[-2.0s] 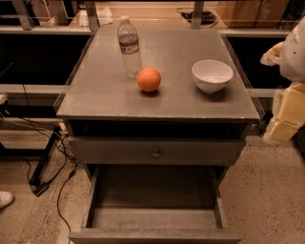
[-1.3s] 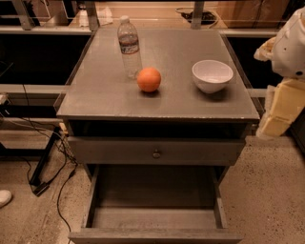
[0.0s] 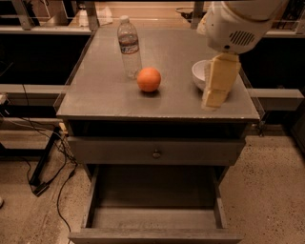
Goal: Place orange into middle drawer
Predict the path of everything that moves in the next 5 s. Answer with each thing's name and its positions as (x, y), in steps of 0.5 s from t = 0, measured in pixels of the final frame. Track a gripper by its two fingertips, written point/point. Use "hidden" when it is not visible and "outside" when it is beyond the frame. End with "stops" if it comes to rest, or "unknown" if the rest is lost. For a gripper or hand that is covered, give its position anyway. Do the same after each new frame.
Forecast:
robot gripper with yellow fingers: (209, 107)/(199, 30) (194, 101)/(193, 28) (190, 99)/(190, 27) (182, 96)/(182, 27) (162, 89)/(161, 28) (150, 84)/(150, 29) (146, 82)/(147, 30) (139, 81)/(142, 32) (135, 80)/(138, 34) (134, 80)/(137, 36) (134, 80)/(137, 38)

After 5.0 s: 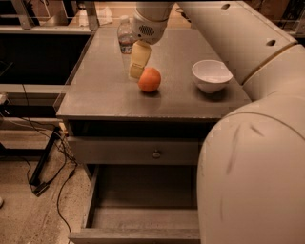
robot gripper with yellow fingers: (134, 80)/(137, 38) (142, 83)/(145, 44) (152, 89)/(157, 51) (151, 90)/(155, 52) (146, 95)/(149, 57) (145, 96)/(149, 58) (142, 98)/(145, 60) (138, 99)/(143, 62) (138, 97)/(142, 69) (139, 94)/(143, 75) (139, 93)/(143, 75)

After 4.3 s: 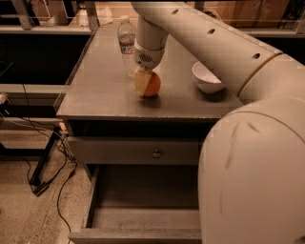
orange: (148, 84) (148, 83) (148, 83) (150, 79) (156, 71) (162, 71) (165, 75) (178, 90) (187, 108) (191, 122) (195, 136)
robot gripper with yellow fingers: (140, 94)/(143, 75) (139, 93)/(143, 75) (139, 93)/(143, 75) (139, 88)/(144, 71) (144, 81)/(150, 62) (149, 81)/(155, 62) (151, 85)/(157, 66) (163, 99)/(170, 79) (170, 116)/(178, 96) (174, 128)/(183, 109) (178, 140)/(188, 122)

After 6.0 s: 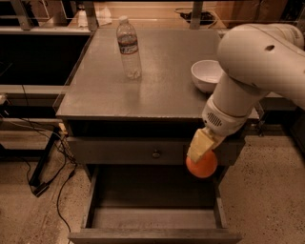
orange: (202, 163) (196, 174) (184, 176) (179, 178) (175, 184) (171, 193) (170, 196) (169, 197) (168, 198) (166, 203) (164, 207)
robot gripper with yellow fingers: (192, 160)/(200, 146) (188, 171)/(195, 158) (177, 173)/(184, 161) (172, 175)/(179, 163) (169, 180)/(176, 170) (165, 189)/(172, 180) (164, 192)/(171, 183) (163, 192)/(171, 187) (163, 193)/(171, 190) (161, 197)/(169, 195) (159, 201)/(167, 200)

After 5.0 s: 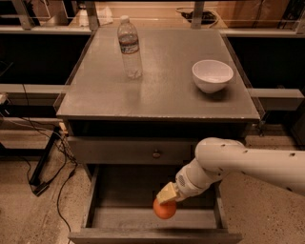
orange: (164, 207) (160, 213) (157, 218) (153, 220) (149, 214) (147, 210) (145, 211) (144, 212) (143, 214) stops
robot gripper with yellow fingers: (159, 201)/(167, 200) (156, 206)/(163, 206) (152, 211)/(159, 212) (148, 212)/(156, 215) (146, 206)/(153, 211) (143, 202)/(150, 209) (142, 203)/(149, 211) (142, 204)/(148, 213) (141, 206)/(147, 215) stops

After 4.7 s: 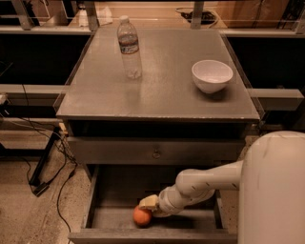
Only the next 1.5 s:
robot gripper with yellow fingers: (140, 207)/(146, 216) (140, 207)/(146, 216) (140, 207)/(154, 217) (139, 207)/(161, 218)

